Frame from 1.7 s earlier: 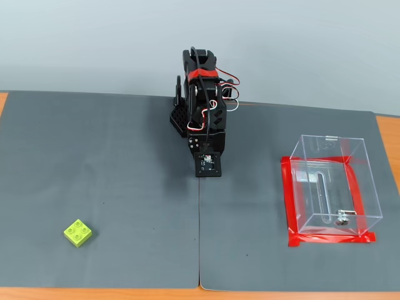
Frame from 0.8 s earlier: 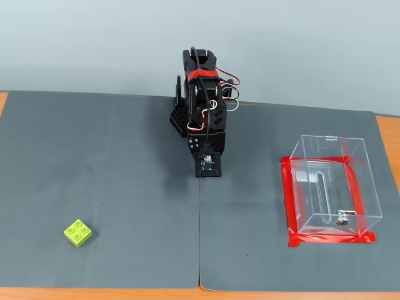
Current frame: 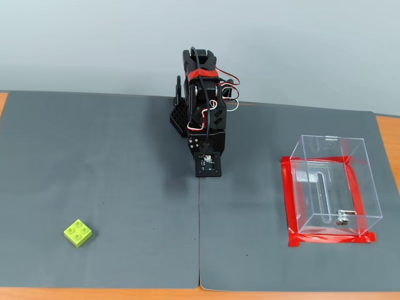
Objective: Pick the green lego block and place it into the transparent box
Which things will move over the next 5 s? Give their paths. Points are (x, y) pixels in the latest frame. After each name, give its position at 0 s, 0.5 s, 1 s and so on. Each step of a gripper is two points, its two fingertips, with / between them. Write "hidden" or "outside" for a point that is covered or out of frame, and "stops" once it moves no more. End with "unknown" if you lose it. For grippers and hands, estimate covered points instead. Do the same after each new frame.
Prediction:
gripper: (205, 177)/(205, 177) (205, 177)/(205, 177) (206, 177)/(206, 177) (209, 178)/(208, 178) (180, 183)/(180, 183) (119, 195)/(119, 195) (86, 208)/(85, 208) (78, 232)/(57, 218) (91, 239)/(69, 227) (92, 244)/(71, 232) (89, 241)/(68, 228)

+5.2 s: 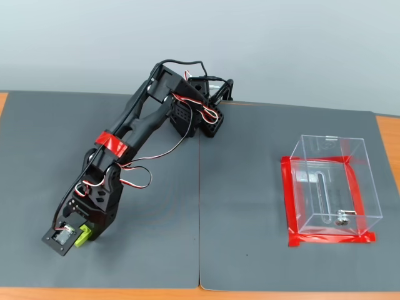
green lego block: (78, 233) (77, 233) (101, 225) (125, 216) (178, 201) (274, 177) (337, 160) (350, 158) (350, 168) (349, 187) (348, 202)
gripper: (88, 241)/(68, 228) (88, 240)/(75, 232) (88, 240)/(79, 234) (107, 228)/(96, 223) (197, 213)/(183, 212) (308, 183)/(300, 189) (335, 156)/(331, 163) (349, 156)/(346, 164) (347, 158)/(344, 167) (347, 159)/(343, 172) (346, 159)/(346, 159)

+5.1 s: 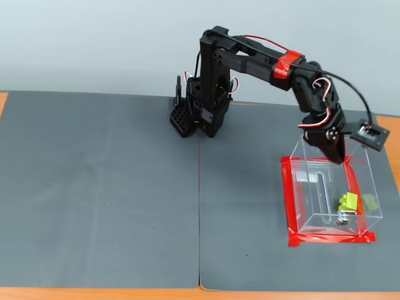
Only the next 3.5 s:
gripper: (344, 163)/(344, 163) (294, 173)/(294, 173) (232, 175)/(232, 176) (217, 176)/(217, 176) (191, 187)/(191, 187) (201, 188)/(201, 188) (200, 177)/(200, 177) (206, 176)/(206, 176)

